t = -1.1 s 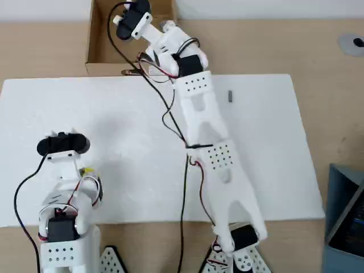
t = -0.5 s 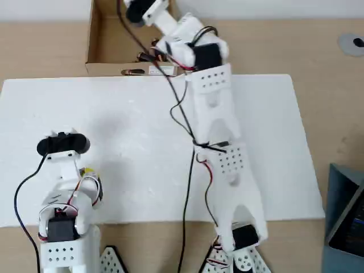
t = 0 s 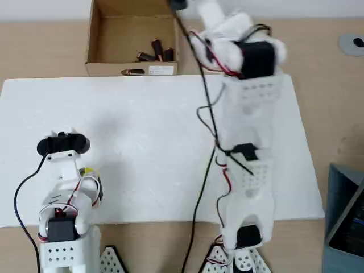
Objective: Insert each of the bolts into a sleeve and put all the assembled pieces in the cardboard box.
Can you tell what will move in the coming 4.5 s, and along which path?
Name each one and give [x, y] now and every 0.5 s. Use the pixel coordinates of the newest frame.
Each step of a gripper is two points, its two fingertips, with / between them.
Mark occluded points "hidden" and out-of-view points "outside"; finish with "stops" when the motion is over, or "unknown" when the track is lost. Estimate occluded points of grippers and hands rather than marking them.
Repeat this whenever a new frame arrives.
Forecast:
right gripper: [204, 22]/[216, 14] [226, 48]/[238, 43] [248, 75]/[260, 72] [239, 118]/[248, 116] [234, 141]/[239, 140] [232, 145]/[237, 144] stops

